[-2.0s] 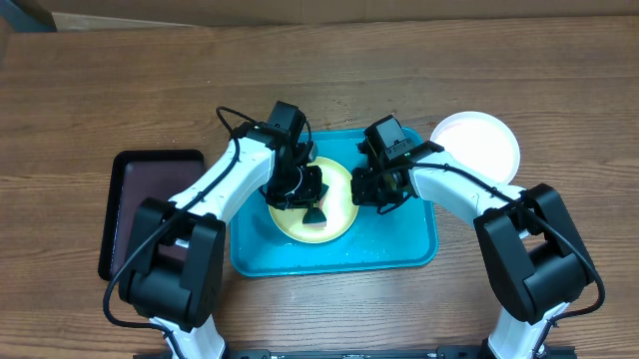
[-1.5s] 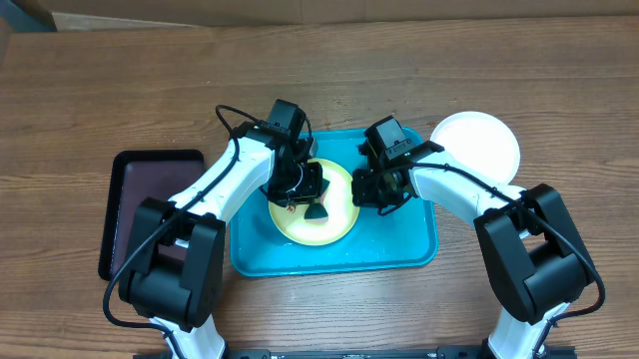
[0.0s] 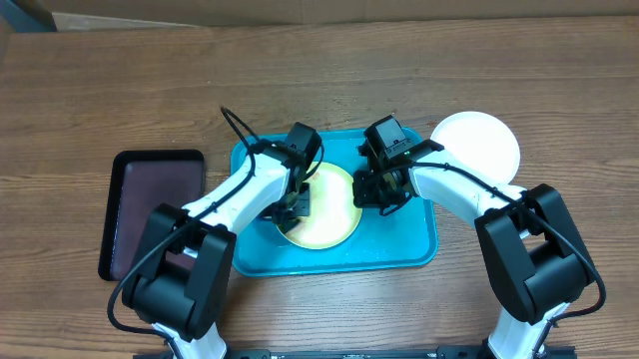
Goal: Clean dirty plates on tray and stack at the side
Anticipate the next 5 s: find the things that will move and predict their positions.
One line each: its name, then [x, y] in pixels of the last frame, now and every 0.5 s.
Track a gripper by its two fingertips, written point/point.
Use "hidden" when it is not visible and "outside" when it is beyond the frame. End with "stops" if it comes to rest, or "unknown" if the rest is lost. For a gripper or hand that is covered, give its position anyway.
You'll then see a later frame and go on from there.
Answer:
yellow plate: [316, 205] [316, 204] [315, 204] [314, 204] [326, 204] [336, 155] [332, 138] [382, 119] [457, 100] [491, 123] [478, 148]
green sponge: [293, 212] [322, 190] [313, 186] [278, 196] [224, 179] [174, 200] [163, 214] stops
robot's left gripper: [278, 216]/[278, 216] [315, 177]/[315, 177] [329, 195]/[329, 195] [268, 199]/[268, 199] [220, 175]/[221, 175] [158, 199]/[158, 199] [157, 212]/[158, 212] stops
robot's right gripper: [360, 200]/[360, 200] [360, 199]/[360, 199] [361, 199]/[361, 199] [357, 200]/[357, 200] [371, 206]/[371, 206] [377, 132]/[378, 132] [355, 123]/[355, 123] [358, 123]/[358, 123] [513, 115]/[513, 115] [534, 153]/[534, 153] [486, 154]/[522, 185]

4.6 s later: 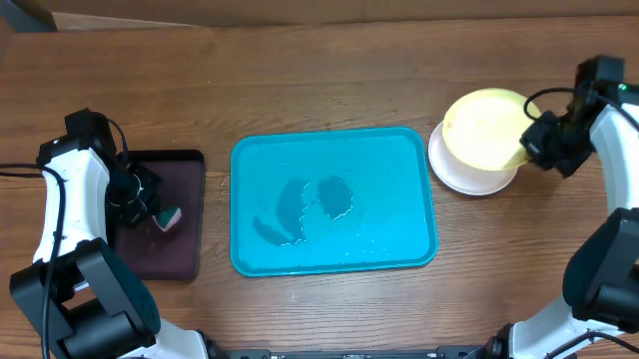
yellow plate: [491, 130] [474, 153] stops
robot's left gripper: [156, 211]/[156, 210] [155, 207]/[155, 207] [150, 211]/[161, 198] [146, 223]/[179, 187] [148, 190]/[187, 158] [145, 196]/[185, 164] stops
robot's right gripper: [528, 161]/[528, 161] [472, 154]/[509, 183] [438, 161]/[477, 188] [462, 160]/[506, 185] [469, 214]/[517, 234] [468, 213]/[516, 233] [473, 218]/[523, 239] [469, 219]/[520, 219] [458, 219]/[502, 224] [468, 210]/[510, 212] [464, 200]/[504, 198]

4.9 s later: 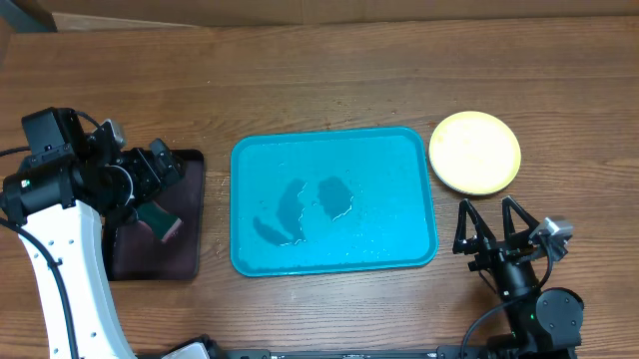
robot's left gripper: [144, 197]/[184, 165] [144, 197]/[184, 164] [144, 196]/[184, 165] [144, 196]/[184, 165] [144, 197]/[184, 165] [144, 197]/[184, 165] [148, 196]/[190, 166] [202, 166]/[252, 173] [207, 198]/[257, 209] [204, 196]/[256, 212] [194, 203]/[247, 214]

